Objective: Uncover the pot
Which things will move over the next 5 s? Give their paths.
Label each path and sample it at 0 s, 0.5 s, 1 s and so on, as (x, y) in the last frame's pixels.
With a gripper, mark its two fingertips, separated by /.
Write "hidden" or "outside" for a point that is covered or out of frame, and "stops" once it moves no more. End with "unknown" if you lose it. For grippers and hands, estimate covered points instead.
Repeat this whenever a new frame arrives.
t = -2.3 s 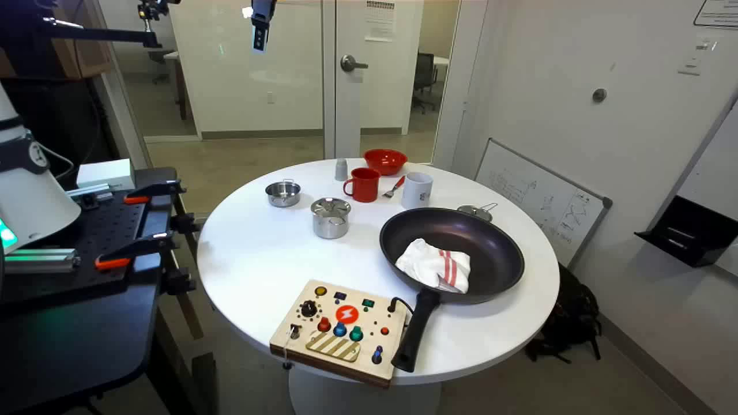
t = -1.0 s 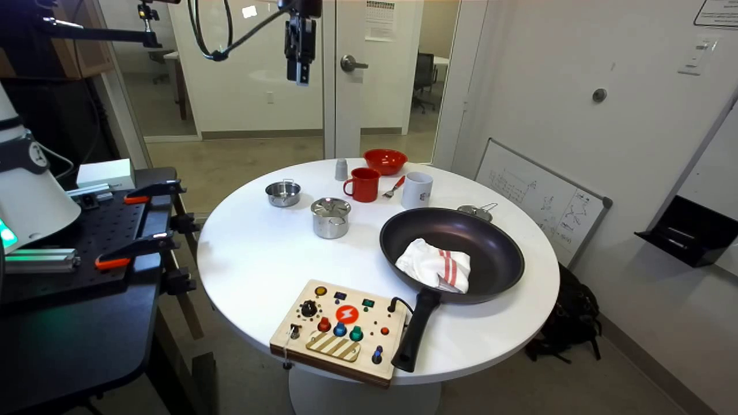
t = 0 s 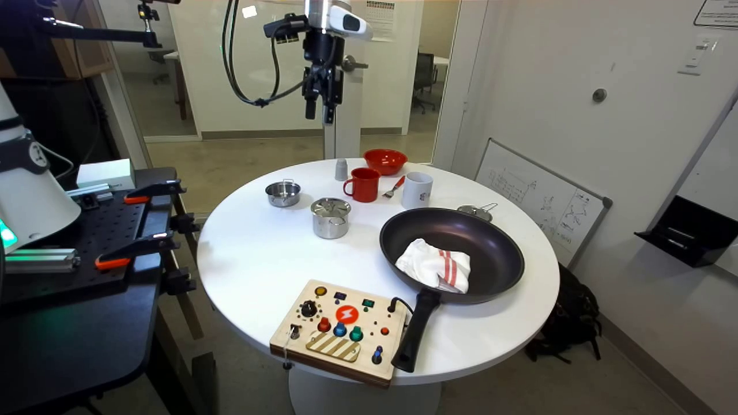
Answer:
gripper: (329, 126)/(312, 120) (357, 136)/(327, 131) (366, 148)/(331, 144) (354, 165)/(320, 155) (354, 169)/(325, 157) (355, 182)/(327, 169) (349, 188)/(322, 174) (334, 201)/(306, 190) (340, 200)/(310, 192) (347, 194)/(317, 185) (347, 202)/(318, 192)

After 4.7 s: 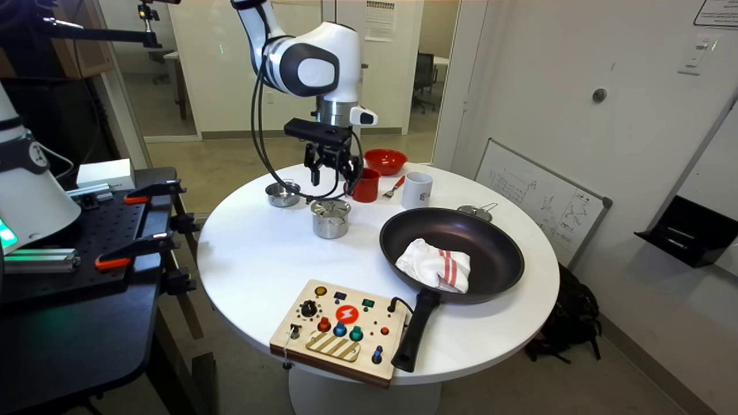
gripper: (348, 195)/(318, 186) (346, 205)/(317, 194) (346, 206)/(317, 195) (345, 208)/(316, 197) (342, 211)/(314, 199) (339, 211)/(320, 203) (338, 209)/(326, 205) (334, 206)/(332, 206) (333, 207)/(331, 206) (337, 200)/(335, 199) (334, 196)/(332, 196)

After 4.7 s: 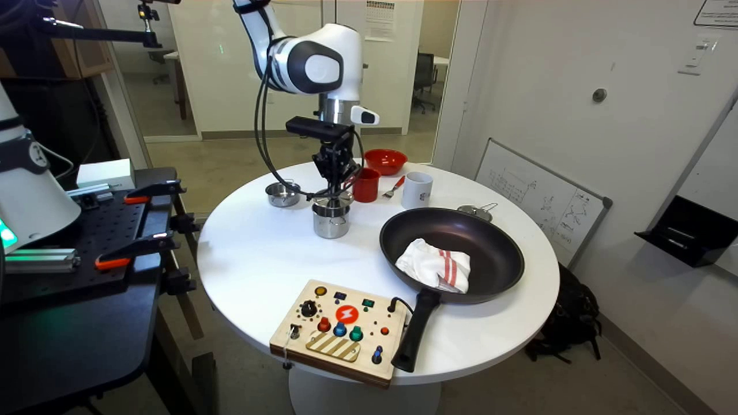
silver pot lid: (332, 201) (329, 203) (325, 206) (331, 216) (336, 225) (341, 235) (346, 248) (347, 259) stops
gripper: (336, 197)/(334, 197) (332, 198)/(330, 197) (328, 205)/(327, 204) (332, 218)/(330, 217) (332, 221)/(331, 220) (344, 235)/(342, 234) (349, 244)/(347, 243) (355, 253)/(344, 244) (363, 251)/(340, 233) (357, 235)/(334, 218) (351, 215)/(328, 200)

